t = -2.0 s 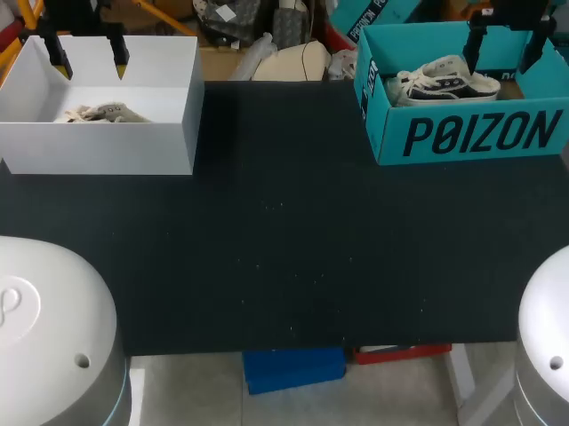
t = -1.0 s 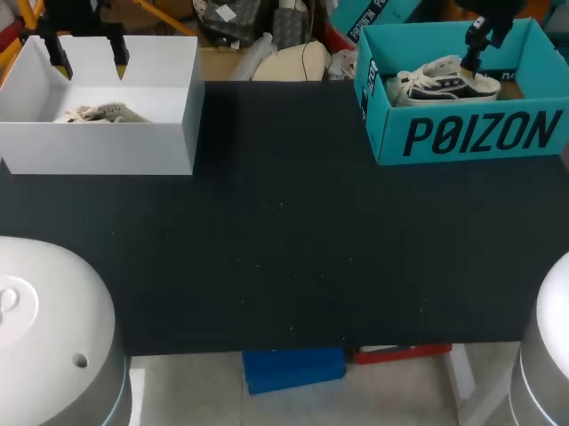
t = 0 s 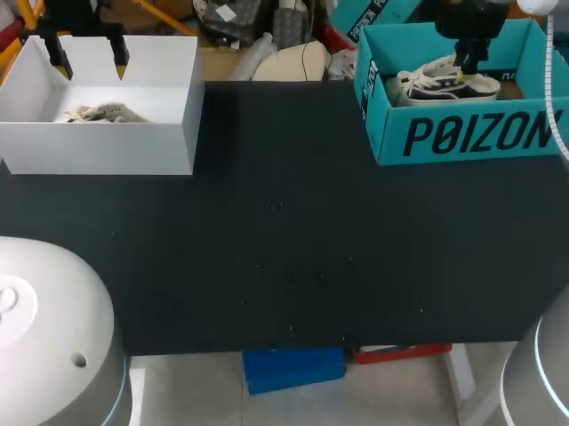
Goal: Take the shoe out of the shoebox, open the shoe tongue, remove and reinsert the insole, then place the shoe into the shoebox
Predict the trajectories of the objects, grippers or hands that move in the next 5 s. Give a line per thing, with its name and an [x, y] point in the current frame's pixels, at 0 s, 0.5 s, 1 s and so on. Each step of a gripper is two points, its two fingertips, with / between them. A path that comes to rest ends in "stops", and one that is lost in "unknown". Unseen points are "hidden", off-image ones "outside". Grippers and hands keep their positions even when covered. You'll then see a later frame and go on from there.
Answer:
black and white canvas sneaker: [443, 87] [443, 87] [444, 86] [450, 79] [479, 35] [429, 18] [322, 50] [277, 141] [275, 152] [267, 182] [267, 212]
robot's right gripper: [460, 77]/[456, 65] [455, 87]/[453, 82] [447, 101]/[447, 98] [457, 84]/[457, 84] [486, 40]/[486, 40] [435, 25]/[435, 24] [328, 63]/[328, 62] [282, 162]/[282, 161] [283, 166]/[284, 165] [271, 199]/[271, 198] [277, 231]/[277, 230]

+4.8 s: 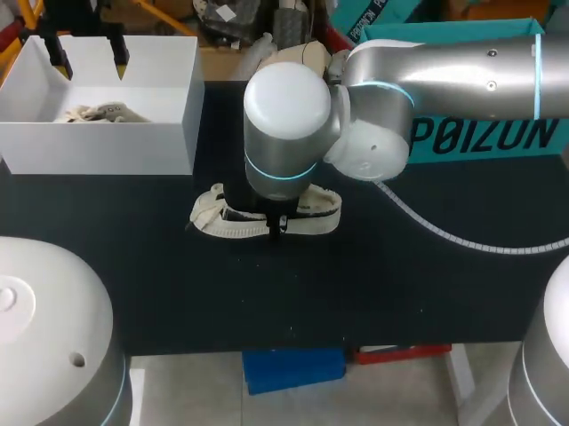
black and white canvas sneaker: [266, 209] [268, 218] stops
robot's right gripper: [274, 223]/[274, 222] [277, 242]/[278, 233] [268, 229]/[262, 188] [304, 214]/[293, 173] [313, 214]/[302, 173] [309, 218]/[303, 176] [340, 217]/[338, 177] [340, 231]/[341, 194] [332, 238]/[333, 203] [321, 241]/[322, 207] [313, 245]/[314, 212]

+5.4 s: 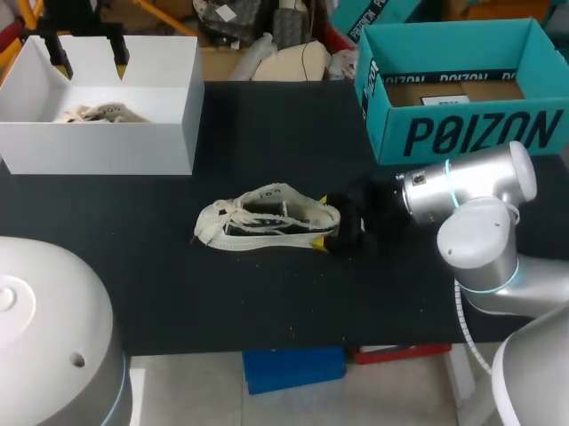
robot's left gripper: [74, 73]/[120, 73] [139, 86]/[186, 89] [202, 142]/[252, 147] [215, 155]/[265, 161] [230, 171]/[280, 175] [255, 190]/[300, 197] [252, 200]/[294, 212] [257, 200]/[279, 208] [274, 203]/[275, 204] [260, 186]/[261, 186] [213, 187]/[224, 189]

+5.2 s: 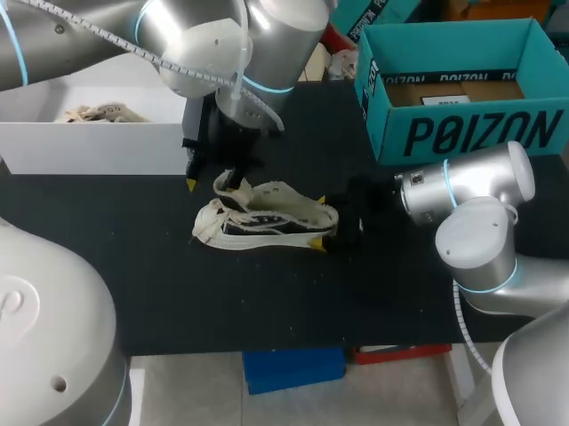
robot's left gripper: [197, 184]/[221, 190] [171, 197]/[216, 204] [178, 186]/[223, 194] [219, 176]/[241, 183] [245, 190]/[245, 190] [248, 182]/[248, 182] [262, 185]/[262, 185] [280, 199]/[280, 199] [285, 216]/[285, 216] [286, 232]/[286, 232] [288, 234]/[288, 234]

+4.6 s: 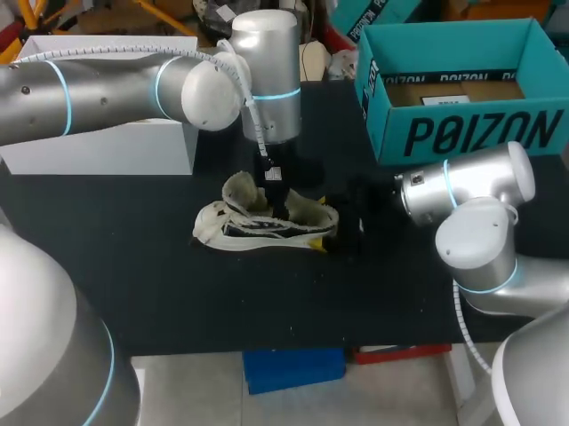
robot's left gripper: [286, 233]/[286, 233] [288, 235]/[288, 235] [286, 228]/[284, 240] [277, 222]/[276, 237] [272, 213]/[274, 229] [274, 219]/[274, 222] [277, 223]/[277, 226] [274, 214]/[273, 216] [279, 217]/[278, 218] [285, 207]/[282, 222] [298, 207]/[294, 221]

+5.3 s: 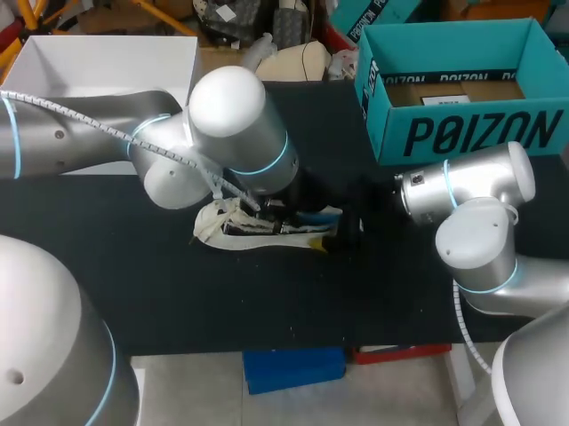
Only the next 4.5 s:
blue insole: [284, 219] [289, 218] [298, 204] [305, 186] [301, 176] [289, 172] [279, 155] [281, 137] [282, 120] [282, 114]
robot's left gripper: [307, 207]/[304, 219] [314, 211]/[314, 214] [313, 208]/[312, 212] [342, 165]/[342, 168] [322, 153]/[321, 156] [295, 139]/[295, 142] [275, 113]/[275, 114] [280, 90]/[279, 91] [277, 74]/[275, 76] [275, 69]/[274, 71]

